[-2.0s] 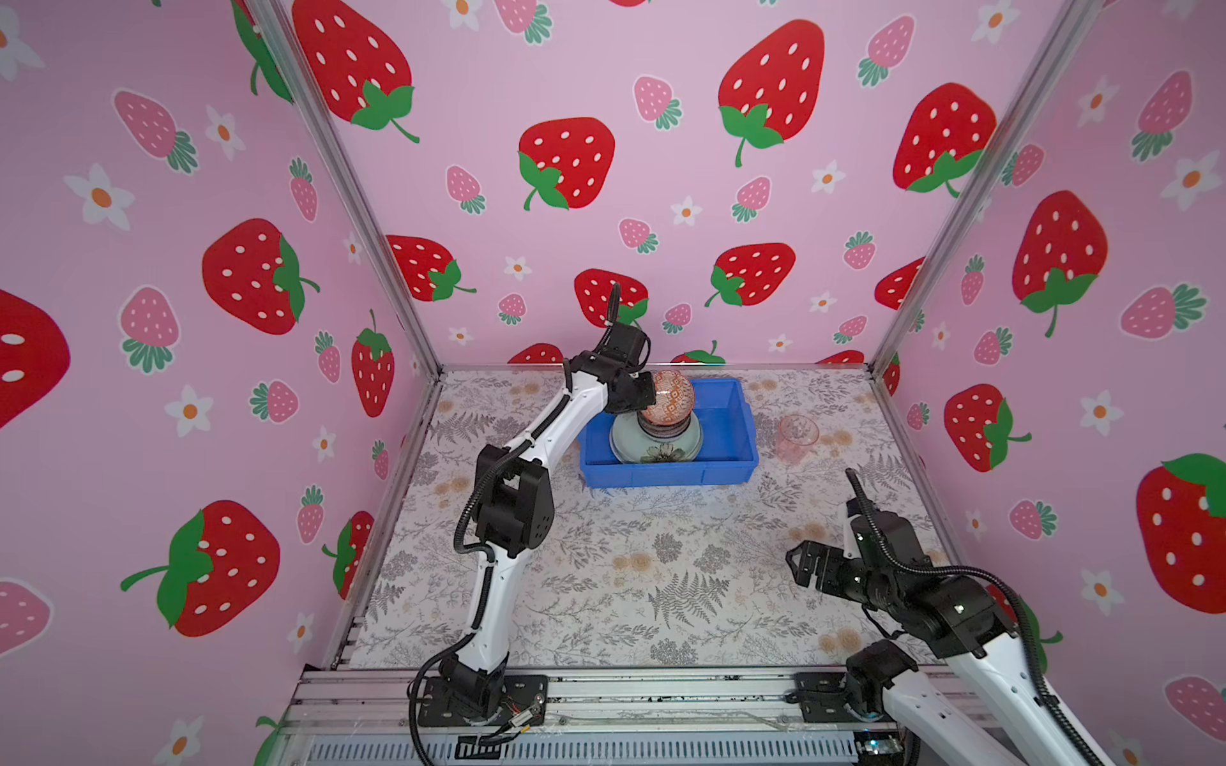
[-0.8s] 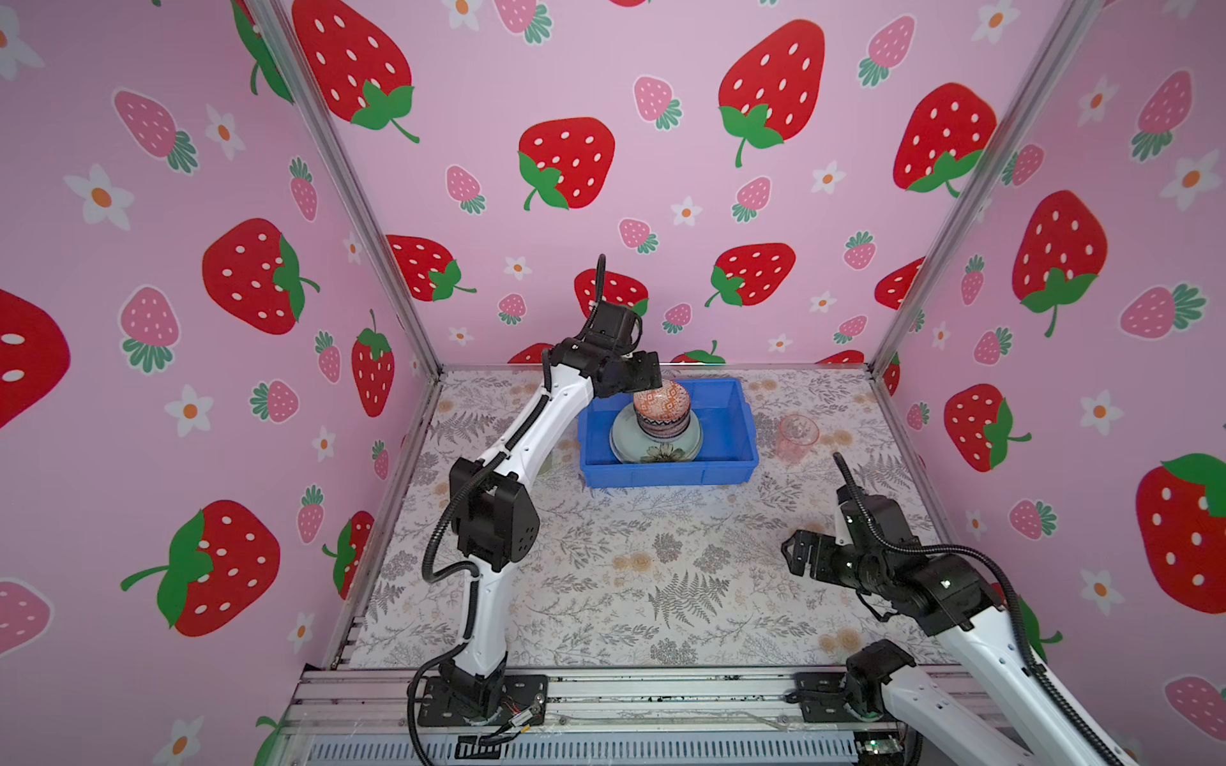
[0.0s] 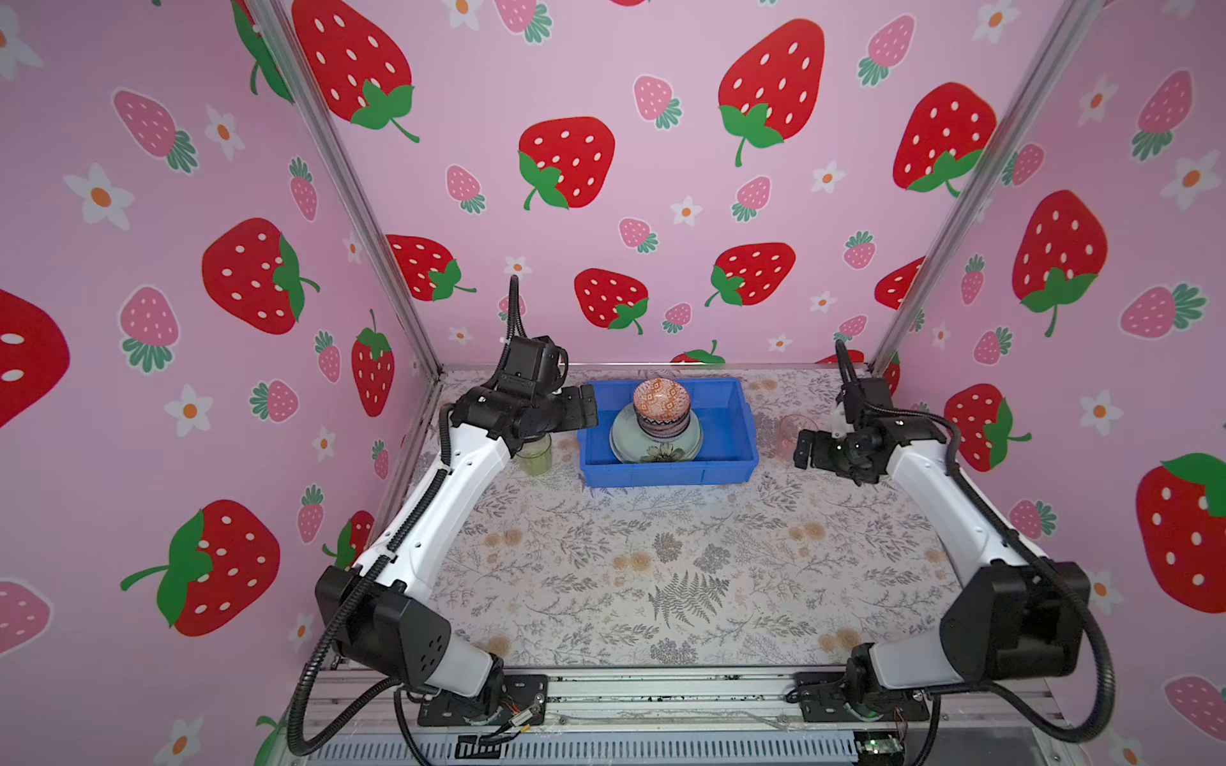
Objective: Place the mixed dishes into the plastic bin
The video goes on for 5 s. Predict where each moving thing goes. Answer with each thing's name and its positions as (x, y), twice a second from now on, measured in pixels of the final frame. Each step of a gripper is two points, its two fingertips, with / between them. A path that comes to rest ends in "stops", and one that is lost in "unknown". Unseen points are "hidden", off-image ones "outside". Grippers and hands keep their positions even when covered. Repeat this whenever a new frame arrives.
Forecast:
clear pink cup: (795, 439) (795, 439) (795, 439) (794, 439) (793, 436) (796, 415) (744, 394) (719, 397) (712, 402) (706, 405) (703, 406)
robot's left gripper: (547, 411)/(593, 404) (518, 425)/(564, 419) (507, 427)/(549, 412) (512, 430)/(553, 415) stops
robot's right gripper: (794, 457)/(841, 470) (790, 421)/(824, 430) (795, 425)/(826, 432) (800, 433)/(815, 437) (806, 441)/(810, 442) (818, 422)/(821, 423) (761, 385)/(764, 385) (738, 405)/(740, 405) (729, 405)/(730, 405) stops

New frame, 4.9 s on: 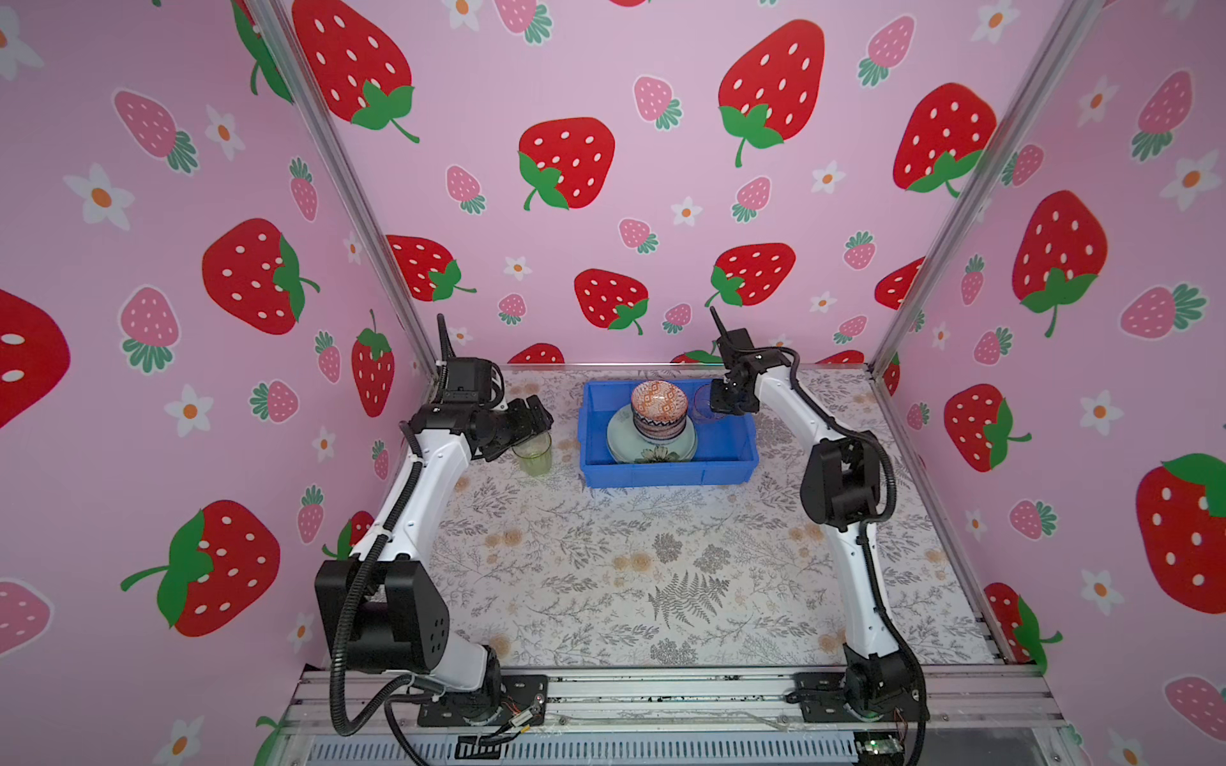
robot's left gripper: (512, 438)/(550, 418) (512, 439)/(550, 419) (504, 445)/(542, 424) (490, 453)/(529, 431) (494, 455)/(523, 440) (503, 453)/(522, 444) (515, 449)/(522, 446) (516, 445)/(518, 445) (516, 444)/(517, 444) (517, 444)/(518, 444) (521, 448)/(530, 445)
robot's right gripper: (722, 407)/(724, 408) (716, 406)/(729, 408) (720, 381)/(744, 384) (739, 423)/(786, 426) (753, 463)/(800, 465) (756, 475)/(802, 477) stops

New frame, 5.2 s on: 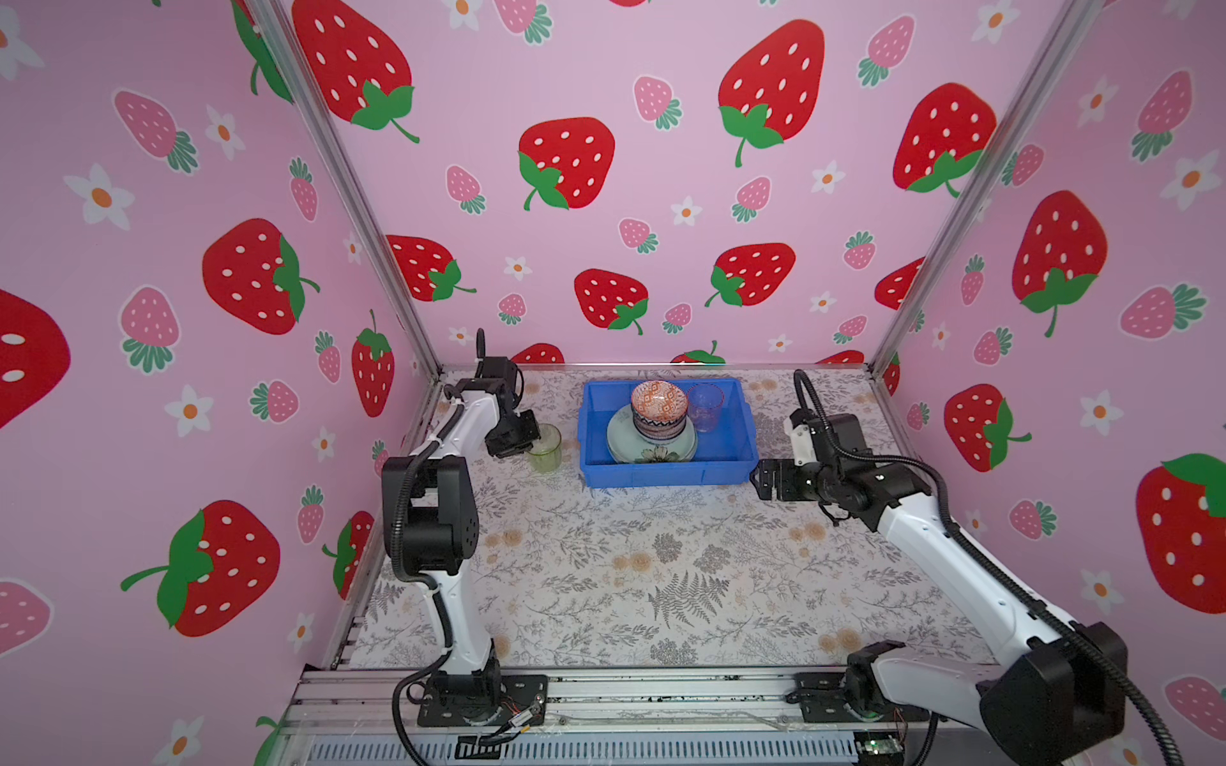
clear green cup: (546, 448) (548, 449) (552, 436) (560, 423) (573, 424) (584, 422) (601, 429) (616, 437) (621, 444) stops
robot's left gripper: (523, 448)/(528, 446) (524, 448)/(526, 448) (528, 435)/(530, 435) (537, 425)/(538, 425) (552, 426)/(554, 426) (561, 423)/(562, 423) (577, 429)/(579, 428) (594, 439)/(595, 438) stops
robot's right gripper: (752, 476)/(796, 479) (747, 474)/(790, 477) (727, 459)/(769, 458) (683, 434)/(724, 427) (622, 415)/(661, 403) (600, 418)/(634, 405) (603, 423)/(634, 410) (615, 425)/(639, 415) (627, 435)/(641, 429) (634, 431)/(637, 430) (641, 433)/(643, 432)

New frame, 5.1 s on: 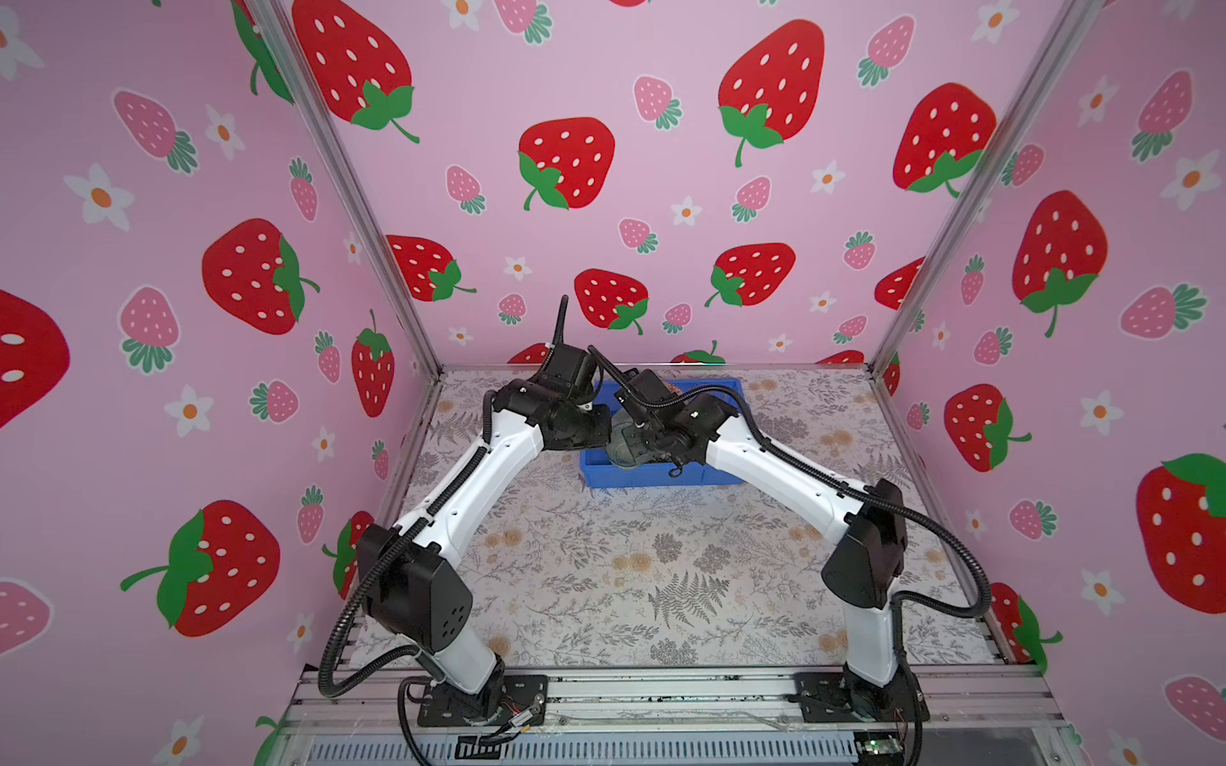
clear green cup: (626, 444) (642, 437) (684, 405) (716, 376) (710, 378) (706, 381) (705, 382) (705, 384) (705, 386) stops
robot's left gripper: (591, 435)/(605, 433) (558, 415)/(599, 408) (520, 423)/(563, 405) (524, 428)/(567, 411) (523, 428)/(566, 412) (523, 431)/(566, 415) (531, 436)/(574, 422) (533, 440)/(577, 428) stops
robot's right gripper: (646, 434)/(647, 433) (665, 425)/(667, 424) (729, 393)/(731, 393) (741, 371)/(743, 371) (734, 373)/(736, 373) (728, 373)/(730, 372) (724, 377)/(725, 377) stops

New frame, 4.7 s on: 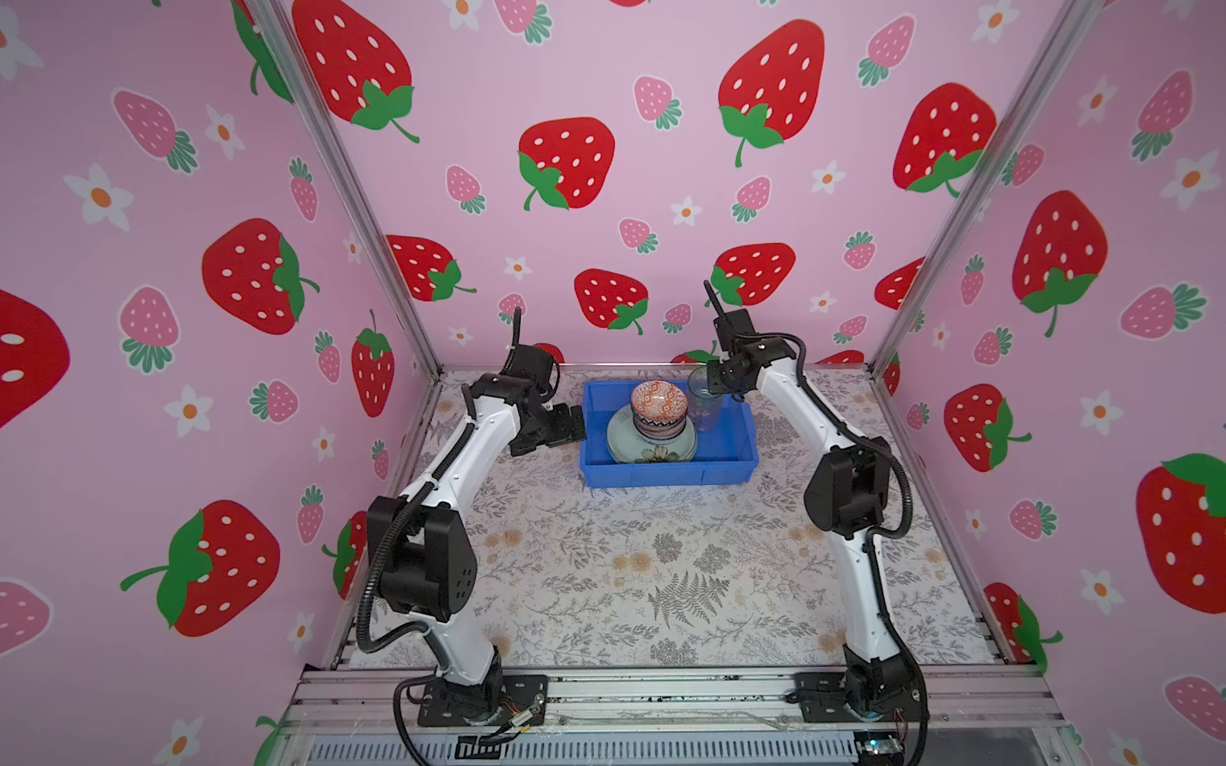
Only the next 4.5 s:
robot's left gripper: (537, 444)/(581, 434) (536, 444)/(581, 434) (519, 428)/(566, 420) (510, 423)/(556, 415) (513, 416)/(550, 403) (487, 430)/(530, 421) (471, 478)/(517, 468) (470, 479)/(516, 472) (484, 484)/(527, 479) (488, 471)/(531, 468)
robot's right gripper: (724, 381)/(727, 381) (718, 376)/(729, 376) (723, 345)/(742, 346) (745, 339)/(793, 338) (803, 396)/(855, 399) (785, 459)/(831, 460) (807, 453)/(856, 455) (801, 465)/(848, 466) stops

